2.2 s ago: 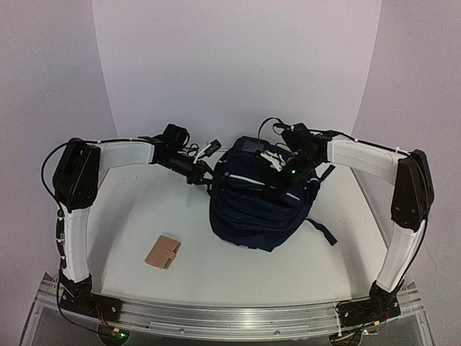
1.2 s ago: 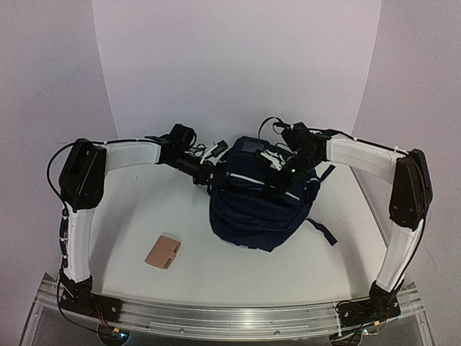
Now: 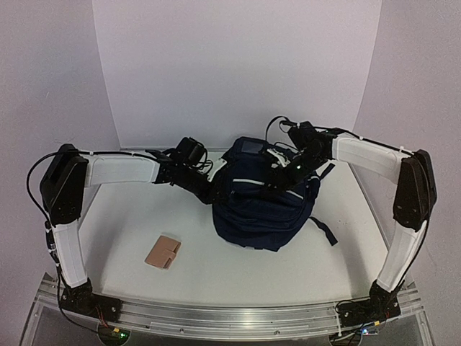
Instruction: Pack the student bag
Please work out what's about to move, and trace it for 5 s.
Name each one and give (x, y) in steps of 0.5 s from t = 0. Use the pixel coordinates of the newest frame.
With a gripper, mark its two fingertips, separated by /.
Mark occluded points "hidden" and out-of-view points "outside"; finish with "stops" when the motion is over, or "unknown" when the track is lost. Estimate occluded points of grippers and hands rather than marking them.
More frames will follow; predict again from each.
navy blue backpack: (264, 195) (266, 195) (262, 198) (253, 203) (246, 207) (242, 208) (242, 208) (242, 208) (241, 205) (235, 195) (232, 189)
left gripper: (228, 200)/(229, 198) (232, 202)/(233, 200) (227, 207)/(229, 205) (219, 214)/(221, 211) (213, 218)/(215, 215) (211, 220)/(213, 217) (212, 220)/(214, 217) (216, 225)/(218, 222) (219, 223)/(221, 221) (209, 210)/(211, 207) (204, 203)/(206, 200)
right gripper: (261, 192)/(264, 195) (290, 198)/(292, 200) (295, 205)/(297, 207) (286, 209)/(289, 211) (281, 206)/(284, 208) (272, 201)/(278, 204) (260, 209)/(266, 211) (255, 216)/(260, 218) (259, 205)/(263, 207) (260, 209)/(263, 211) (258, 212)/(261, 215)

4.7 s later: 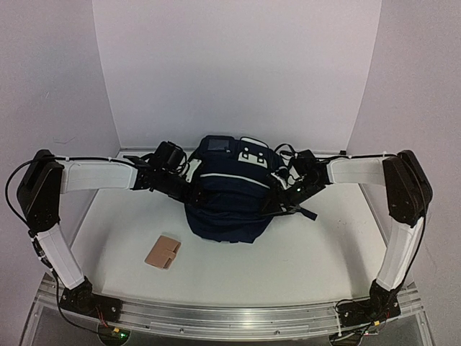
navy blue backpack: (232, 189) (232, 188) (230, 190) (227, 192) (223, 190) (214, 182) stops
left gripper: (202, 203)/(205, 200) (205, 204)/(207, 201) (202, 202)/(204, 199) (213, 208)/(215, 205) (214, 207)/(216, 204) (189, 195)/(191, 193) (199, 207)/(202, 204) (230, 216)/(232, 213) (208, 204)/(217, 196) (182, 189)/(197, 177) (195, 197)/(205, 188)
right gripper: (260, 213)/(263, 215) (256, 212)/(259, 214) (252, 213)/(255, 215) (249, 214)/(251, 216) (244, 209)/(247, 212) (240, 198)/(243, 200) (228, 201)/(231, 203) (230, 202)/(233, 205) (227, 203)/(230, 207) (223, 204)/(228, 209) (222, 206)/(226, 210)

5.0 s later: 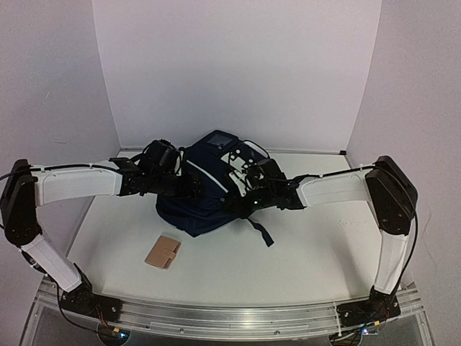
navy blue backpack: (212, 183) (215, 182) (214, 182) (213, 182) (213, 182) (213, 182) (212, 182) (211, 182) (216, 177) (222, 171) (223, 170)
left gripper: (196, 197)/(206, 189) (202, 193)/(207, 189) (189, 192)/(193, 189) (185, 192)/(188, 189) (185, 192)/(188, 189) (185, 190)/(188, 187) (182, 189)/(185, 186) (178, 188)/(181, 185) (176, 181)/(181, 176) (173, 175)/(181, 168) (165, 161)/(182, 147)
right gripper: (222, 206)/(226, 210) (229, 203)/(233, 208) (246, 194)/(251, 199) (232, 200)/(236, 205) (220, 205)/(224, 209) (227, 200)/(230, 204) (239, 180)/(243, 184) (253, 157)/(258, 161) (252, 193)/(258, 196) (251, 228)/(259, 230) (285, 150)/(297, 156)

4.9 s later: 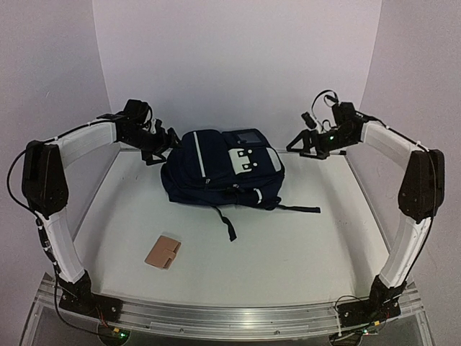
navy blue backpack: (223, 170) (223, 170) (225, 174) (233, 206) (233, 207) (234, 209) (238, 214) stops
left gripper: (166, 160)/(182, 146) (163, 170)/(182, 154) (167, 164)/(184, 150) (164, 177)/(183, 165) (173, 174)/(195, 164) (186, 186)/(205, 177) (200, 185)/(222, 180) (225, 226)/(239, 222) (223, 224)/(232, 222) (216, 217)/(222, 216) (203, 197)/(207, 196)
right gripper: (287, 149)/(300, 154) (272, 163)/(281, 169) (274, 174)/(279, 177) (278, 214)/(291, 221) (288, 176)/(303, 182) (287, 187)/(298, 194) (293, 208)/(304, 209) (297, 206)/(311, 210) (299, 219)/(306, 221) (303, 220)/(306, 222) (305, 220)/(307, 222)

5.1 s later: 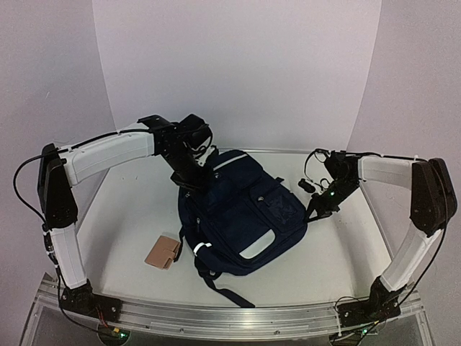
navy blue backpack: (238, 215) (244, 213) (245, 212) (245, 212) (245, 212) (245, 212) (245, 212) (250, 209) (256, 204) (253, 200) (241, 214)
tan leather wallet: (163, 252) (163, 252) (163, 252) (163, 252) (163, 252) (162, 253) (159, 255) (175, 221) (195, 176) (177, 171) (165, 206)
left gripper: (201, 192)/(205, 191) (202, 191)/(206, 189) (187, 193)/(201, 188) (161, 200)/(187, 193) (150, 233)/(176, 231) (165, 243)/(190, 243) (161, 252)/(174, 253) (175, 216)/(181, 216) (191, 168)/(196, 165) (174, 163)/(179, 159) (163, 195)/(168, 194)
right gripper: (305, 220)/(307, 222) (310, 211)/(312, 214) (294, 203)/(297, 205) (270, 199)/(273, 201) (264, 196)/(267, 199) (264, 196)/(267, 198) (266, 197)/(268, 199) (259, 177)/(262, 179) (250, 151)/(253, 153) (249, 157)/(252, 160) (252, 167)/(255, 169)

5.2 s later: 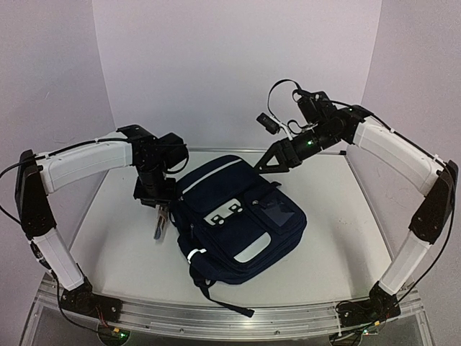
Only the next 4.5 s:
tan leather wallet: (161, 221) (167, 233) (167, 234) (162, 237) (162, 238) (161, 240) (158, 241) (159, 242) (152, 245) (150, 246)
left gripper: (159, 208)/(165, 209) (146, 232)/(169, 231) (158, 235)/(181, 233) (148, 236)/(167, 235) (149, 240)/(166, 236) (142, 249)/(158, 248) (142, 239)/(162, 237) (146, 247)/(165, 242) (127, 244)/(150, 241) (138, 239)/(160, 234)

